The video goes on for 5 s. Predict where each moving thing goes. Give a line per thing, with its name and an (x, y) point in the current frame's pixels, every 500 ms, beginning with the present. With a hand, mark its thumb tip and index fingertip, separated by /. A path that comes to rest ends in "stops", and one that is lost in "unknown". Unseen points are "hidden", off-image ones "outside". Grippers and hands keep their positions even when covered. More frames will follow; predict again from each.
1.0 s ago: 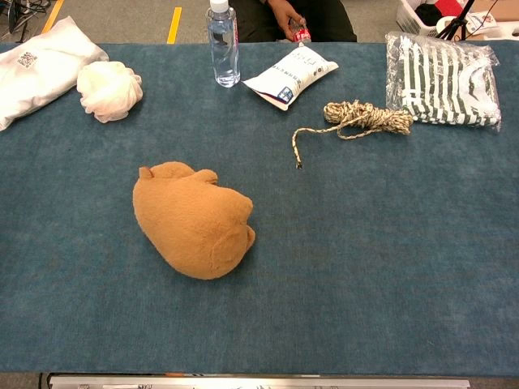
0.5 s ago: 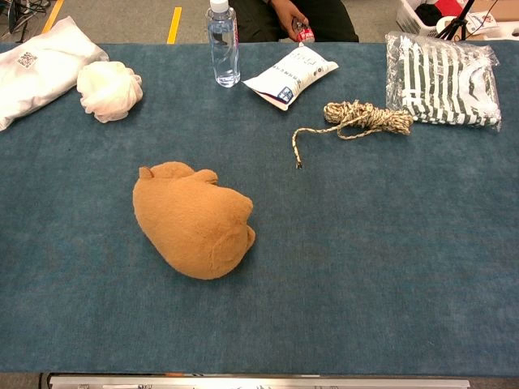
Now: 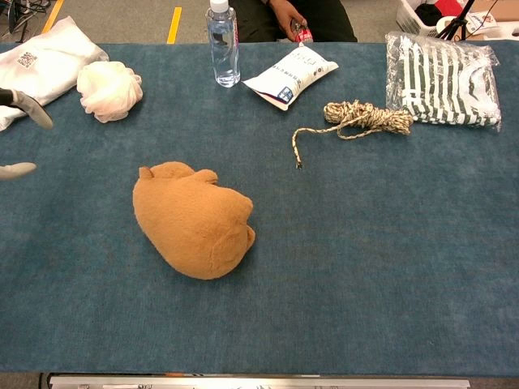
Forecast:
small bottle with red label: (302, 32) (305, 32) (304, 32) (303, 32) (303, 32) (303, 32) (285, 8) hidden hidden hidden hidden
left hand (robot): (35, 166)/(51, 126) (105, 180)/(127, 149) (137, 177)/(152, 161) (142, 180)/(152, 167) (144, 180)/(152, 168) (143, 179)/(156, 166) (143, 178)/(151, 167) (142, 174)/(144, 165) (123, 163)/(154, 115) outside outside
hand (human) on the right: (306, 23)/(294, 39) (308, 24)/(297, 40) (308, 23)/(297, 40) (307, 21)/(296, 39) (306, 21)/(296, 39) (306, 21)/(295, 38) (288, 5)/(280, 18) (271, 1)/(265, 6) stops

